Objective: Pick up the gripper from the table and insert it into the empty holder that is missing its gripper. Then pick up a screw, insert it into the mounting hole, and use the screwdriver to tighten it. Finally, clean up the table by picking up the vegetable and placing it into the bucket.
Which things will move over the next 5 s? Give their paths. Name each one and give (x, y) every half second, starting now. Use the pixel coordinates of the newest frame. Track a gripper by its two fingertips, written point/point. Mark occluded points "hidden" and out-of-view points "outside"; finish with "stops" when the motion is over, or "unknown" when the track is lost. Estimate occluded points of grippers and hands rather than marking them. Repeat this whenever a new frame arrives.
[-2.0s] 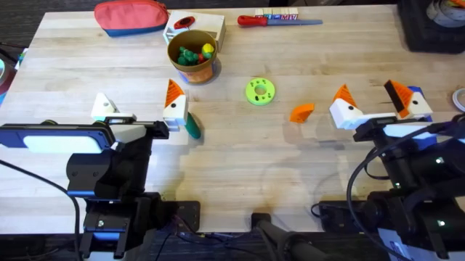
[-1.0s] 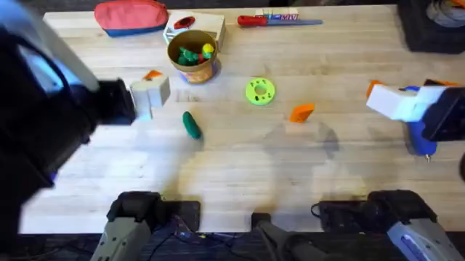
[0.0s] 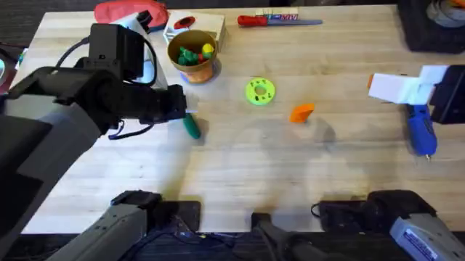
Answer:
left gripper: (163, 98)/(186, 105) (181, 65)/(226, 88) (199, 33)/(265, 70) (207, 15)/(290, 62) (178, 59)/(256, 93) (170, 80)/(241, 109) (181, 89)/(244, 121) (187, 93)/(246, 126) (188, 98)/(247, 124) (193, 100)/(249, 127) (203, 105)/(255, 142)
right gripper: (371, 78)/(425, 77) (371, 78)/(425, 77) (371, 78)/(425, 77) (371, 78)/(425, 77) (371, 78)/(425, 77) (371, 78)/(425, 77) (371, 78)/(425, 77) (371, 78)/(425, 77) (371, 78)/(425, 77) (339, 90)/(387, 82) (312, 103)/(350, 88)

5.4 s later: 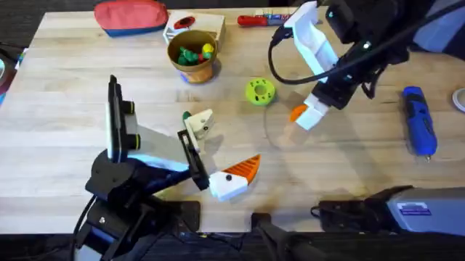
orange gripper finger: (302, 112) (302, 112) (302, 112) (302, 112) (302, 112) (301, 112) (303, 90) (292, 78) (256, 108) (236, 124) (230, 122)
right gripper: (295, 112)/(325, 93) (295, 115)/(321, 97) (295, 116)/(321, 98) (296, 117)/(321, 99) (296, 117)/(321, 99) (299, 115)/(312, 106) (304, 90)/(308, 90) (294, 75)/(298, 81) (261, 103)/(267, 112) (244, 115)/(250, 129) (237, 114)/(243, 127)

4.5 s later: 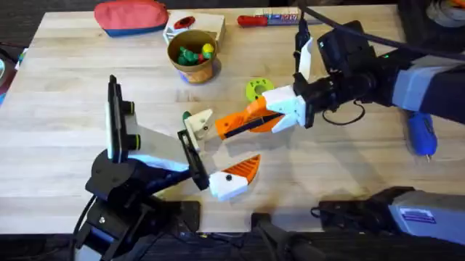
orange gripper finger: (236, 124) (230, 122) (221, 120) (215, 119) (210, 118) (205, 117) (204, 115) (206, 117) (211, 122) (218, 128) (219, 128)
left gripper: (211, 109)/(260, 154) (211, 109)/(260, 153) (208, 107)/(257, 149) (205, 106)/(255, 144) (202, 105)/(253, 140) (199, 103)/(251, 135) (198, 102)/(250, 134) (200, 103)/(251, 136) (217, 112)/(256, 147) (240, 123)/(261, 160) (241, 125)/(261, 162)
right gripper: (244, 115)/(249, 129) (237, 114)/(243, 127) (228, 112)/(235, 126) (220, 110)/(227, 123) (212, 108)/(219, 120) (204, 106)/(212, 118) (202, 105)/(210, 118) (201, 107)/(210, 119) (199, 114)/(210, 126) (203, 110)/(216, 124) (223, 78)/(235, 94)

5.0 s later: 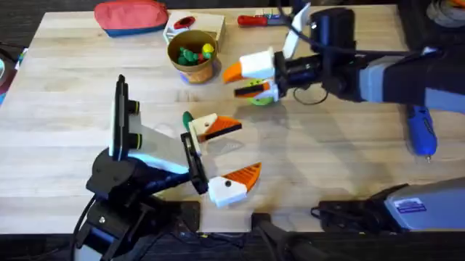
right gripper: (223, 78)/(235, 94) (256, 70)/(282, 73) (247, 99)/(267, 91) (251, 101)/(264, 93) (253, 100)/(261, 95) (252, 100)/(256, 97) (238, 103)/(242, 100) (224, 106)/(228, 103) (212, 111)/(216, 108) (205, 123)/(209, 121) (205, 125)/(209, 123)

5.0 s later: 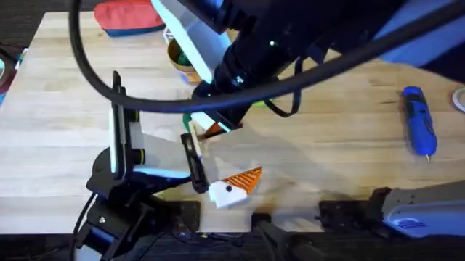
orange gripper finger: (220, 127) (222, 128) (222, 128) (222, 128) (221, 127) (221, 127) (221, 127) (221, 127) (221, 127) (227, 140) (228, 143)
small black screw: hidden hidden hidden hidden hidden hidden hidden hidden (208, 125) (212, 139) (213, 143)
left gripper: (243, 125)/(262, 166) (244, 126)/(262, 168) (243, 126)/(262, 168) (243, 126)/(262, 168) (243, 125)/(262, 167) (243, 125)/(262, 166) (243, 125)/(262, 167) (243, 125)/(262, 167) (243, 125)/(260, 164) (249, 138)/(253, 147) (251, 141)/(251, 143)
right gripper: (205, 125)/(209, 123) (205, 125)/(209, 123) (205, 125)/(209, 123) (207, 126)/(211, 124) (206, 126)/(210, 124) (205, 126)/(209, 124) (204, 126)/(212, 120) (200, 130)/(222, 109) (255, 112)/(292, 80) (282, 139)/(315, 107) (307, 109)/(348, 98)

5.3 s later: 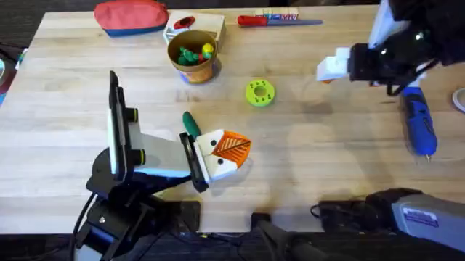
blue electric screwdriver: (419, 123) (419, 123) (419, 123) (417, 120) (413, 115) (410, 81) (407, 28) (306, 42) (224, 62) (220, 62) (216, 62)
right gripper: (324, 81)/(371, 84) (395, 88)/(444, 103) (398, 98)/(437, 106) (401, 99)/(432, 106) (404, 96)/(428, 104) (412, 59)/(433, 64) (424, 0)/(444, 0) (309, 21)/(331, 10) (206, 52)/(234, 25) (202, 55)/(229, 27) (198, 57)/(224, 30)

